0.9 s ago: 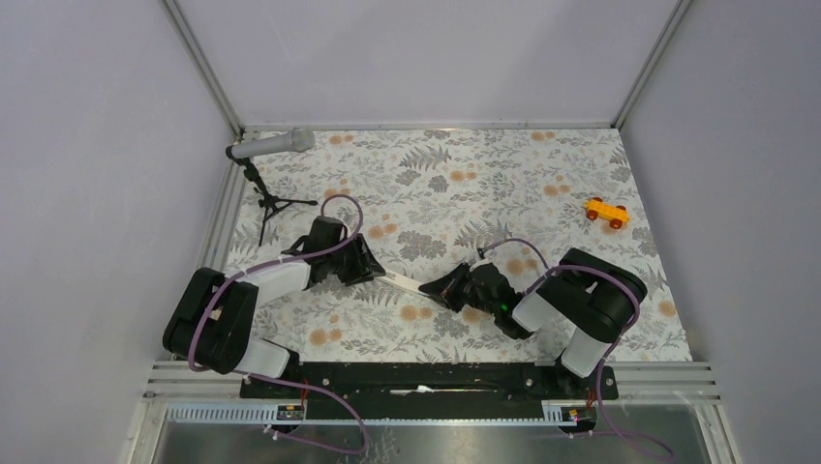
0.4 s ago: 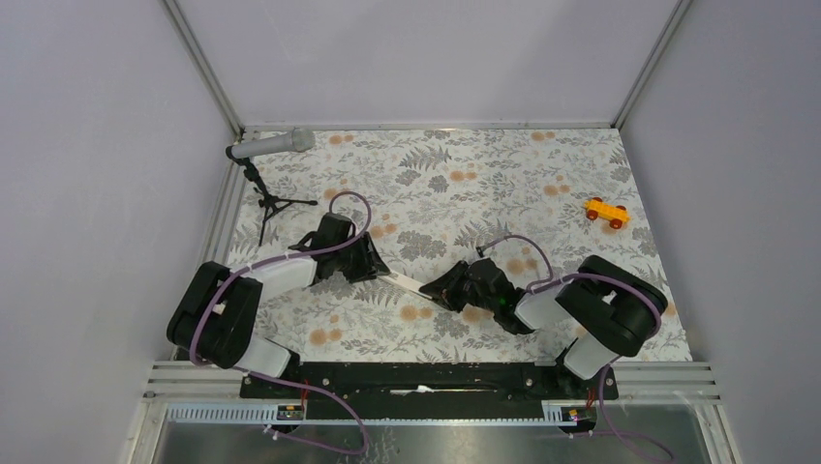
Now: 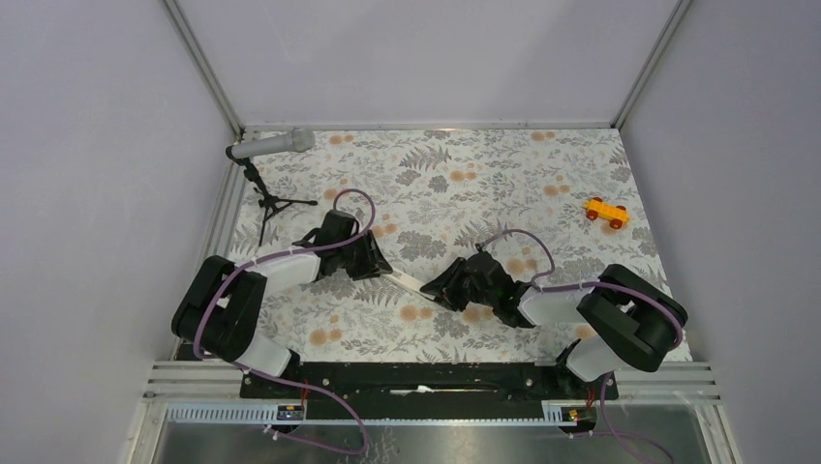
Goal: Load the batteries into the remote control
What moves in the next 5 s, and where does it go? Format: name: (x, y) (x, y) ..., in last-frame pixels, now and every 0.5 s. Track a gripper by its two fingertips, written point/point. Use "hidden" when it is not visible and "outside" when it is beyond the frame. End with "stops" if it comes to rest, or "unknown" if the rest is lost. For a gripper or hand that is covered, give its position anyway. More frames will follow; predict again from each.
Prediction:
robot's left gripper: (381, 274)/(390, 271) (382, 274)/(391, 270) (384, 273)/(393, 269) (384, 273)/(393, 269) (384, 272)/(392, 269) (385, 269)/(391, 267) (385, 266)/(392, 264) (381, 262)/(387, 260) (375, 263)/(387, 260) (376, 260)/(386, 259) (365, 268)/(388, 266)
robot's right gripper: (421, 288)/(427, 294) (421, 286)/(429, 295) (432, 291)/(443, 301) (436, 289)/(444, 295) (438, 292)/(440, 294) (435, 295)/(436, 296) (429, 294)/(433, 297) (426, 291)/(430, 293) (426, 290)/(429, 292) (425, 289)/(427, 290) (421, 282)/(424, 282)

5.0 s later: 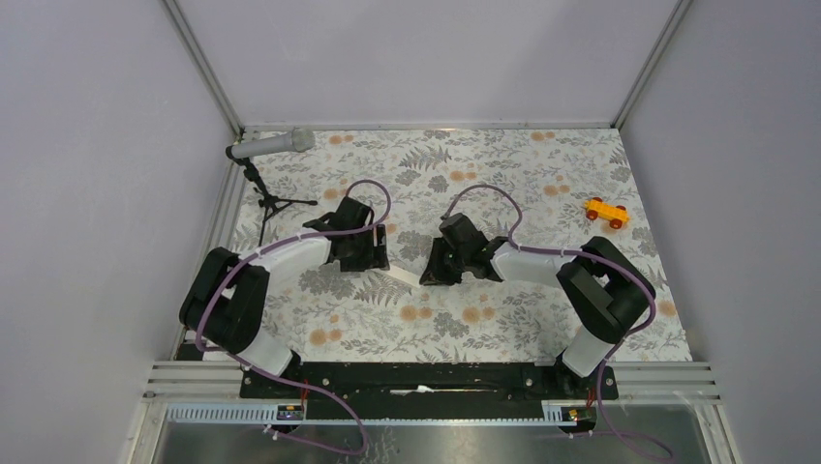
robot's left gripper: (364, 269)/(387, 267) (354, 271)/(387, 268) (353, 264)/(381, 258) (361, 271)/(382, 265) (361, 277)/(381, 271) (365, 272)/(374, 269) (368, 262)/(368, 262) (367, 260)/(370, 259) (356, 254)/(377, 249) (324, 247)/(358, 237) (252, 242)/(291, 229)
robot's right gripper: (422, 281)/(424, 282) (424, 279)/(428, 279) (417, 278)/(431, 281) (414, 278)/(425, 282) (413, 283)/(425, 286) (412, 282)/(423, 286) (412, 287)/(421, 290) (411, 285)/(421, 289) (411, 268)/(432, 274) (443, 238)/(476, 243) (538, 205)/(581, 213)

